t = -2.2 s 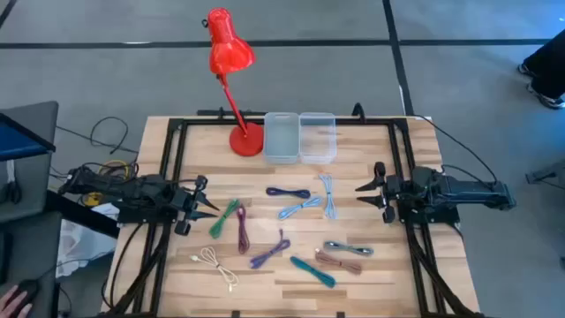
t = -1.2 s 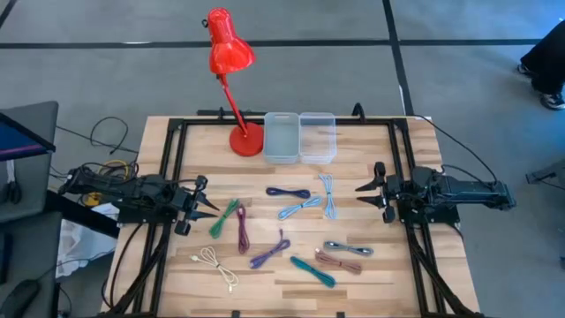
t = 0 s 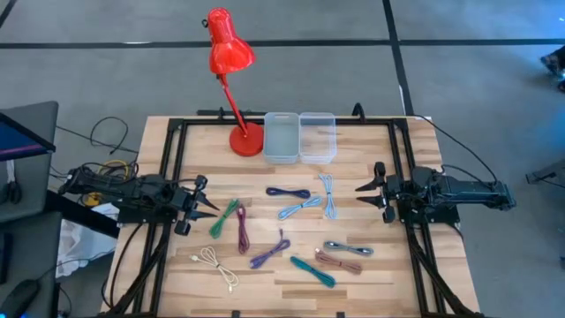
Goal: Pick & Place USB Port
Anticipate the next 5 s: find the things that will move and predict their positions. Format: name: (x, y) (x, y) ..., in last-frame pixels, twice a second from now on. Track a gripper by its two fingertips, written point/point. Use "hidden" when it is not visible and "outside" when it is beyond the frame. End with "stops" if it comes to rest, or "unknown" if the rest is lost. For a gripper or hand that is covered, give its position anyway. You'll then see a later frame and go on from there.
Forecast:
robot's left gripper: (219, 211)/(217, 216) (219, 211)/(217, 216) (219, 210)/(217, 215) (219, 210)/(217, 215) (218, 210)/(217, 215) (218, 209)/(216, 214) (218, 209)/(216, 214) (217, 207)/(216, 212) (223, 194)/(223, 198) (225, 188)/(224, 193) (230, 182)/(230, 186)
robot's right gripper: (357, 197)/(356, 190) (357, 197)/(356, 190) (357, 197)/(356, 190) (356, 196)/(355, 189) (356, 196)/(355, 189) (357, 194)/(356, 187) (357, 193)/(356, 186) (357, 192)/(356, 185) (359, 192)/(357, 185) (365, 187)/(364, 180) (366, 174)/(366, 168)

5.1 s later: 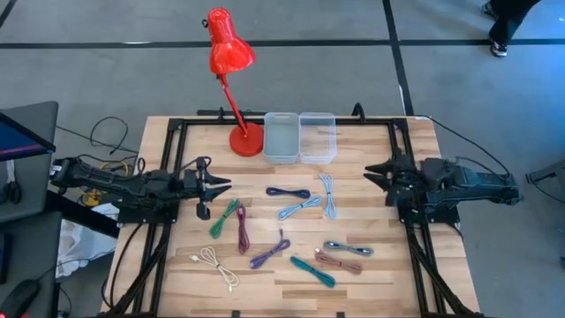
light blue coiled USB cable: (328, 196) (328, 196) (328, 196) (328, 196) (328, 196) (328, 196) (328, 196) (328, 196) (328, 198) (328, 192) (327, 171)
robot's right gripper: (363, 174)/(365, 168) (355, 176)/(357, 173) (354, 169)/(356, 166) (347, 170)/(349, 167) (343, 175)/(349, 169) (333, 193)/(339, 185) (326, 198)/(333, 190) (323, 201)/(329, 194) (325, 197)/(325, 197) (325, 189)/(325, 189) (328, 164)/(328, 164)

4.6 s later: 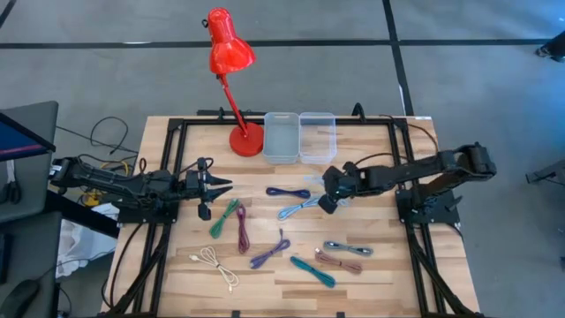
light blue coiled USB cable: (328, 191) (327, 166) (325, 141) (322, 137) (319, 137) (318, 138) (317, 141) stops
robot's right gripper: (325, 185)/(325, 185) (328, 158)/(328, 158) (323, 142)/(323, 142) (312, 128)/(312, 128) (315, 136)/(315, 136) (315, 138)/(316, 137) (314, 138)/(316, 136) (315, 134)/(317, 131) (321, 149)/(322, 145) (318, 155)/(320, 151) (318, 183)/(318, 178)

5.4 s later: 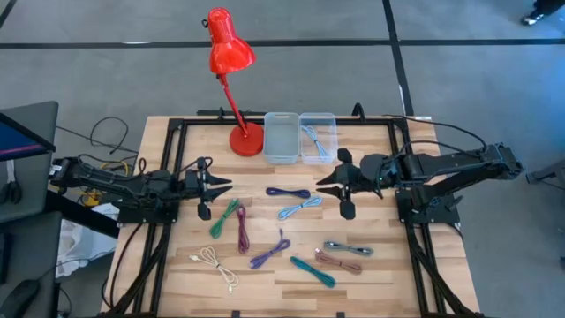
robot's right gripper: (318, 189)/(318, 184) (336, 208)/(335, 204) (343, 215)/(342, 210) (339, 221)/(339, 216) (343, 238)/(342, 227) (342, 254)/(342, 245) (344, 262)/(344, 252) (343, 266)/(343, 256) (344, 267)/(344, 260) (343, 264)/(343, 263) (340, 260)/(340, 260)

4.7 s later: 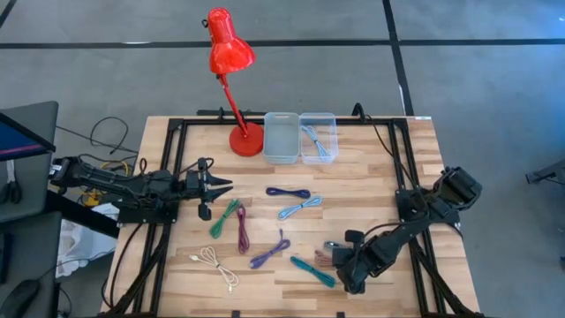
pinkish brown coiled USB cable: (337, 263) (331, 251) (323, 212) (317, 171) (316, 153) (316, 135) stops
robot's right gripper: (343, 264)/(343, 263) (335, 254)/(335, 253) (327, 216)/(328, 216) (319, 170)/(319, 170) (319, 141)/(319, 141) (313, 137)/(313, 136) (315, 140)/(315, 139) (313, 138)/(317, 133) (326, 166)/(328, 159) (344, 201)/(345, 194) (350, 231)/(351, 223)

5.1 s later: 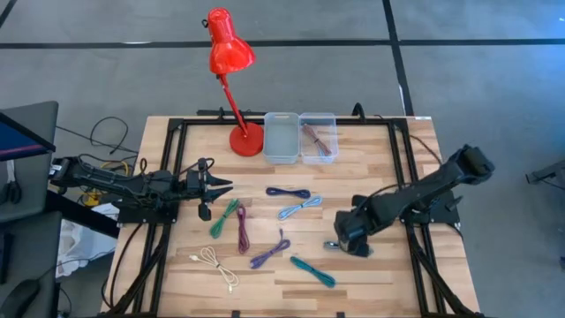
grey coiled USB cable: (348, 248) (348, 248) (347, 247) (331, 237) (306, 217) (291, 201) (286, 192) (283, 187) (280, 183) stops
robot's left gripper: (233, 183)/(233, 187) (233, 183)/(233, 187) (233, 183)/(233, 187) (234, 183)/(234, 188) (241, 186)/(242, 193) (261, 178)/(262, 185) (272, 179)/(272, 186) (273, 179)/(272, 187) (274, 177)/(273, 185) (274, 176)/(274, 182) (273, 176)/(273, 176)
robot's right gripper: (351, 235)/(352, 226) (348, 255)/(348, 245) (348, 250)/(348, 245) (333, 237)/(333, 237) (303, 222)/(303, 221) (295, 204)/(295, 203) (288, 190)/(288, 190) (281, 185)/(282, 184) stops

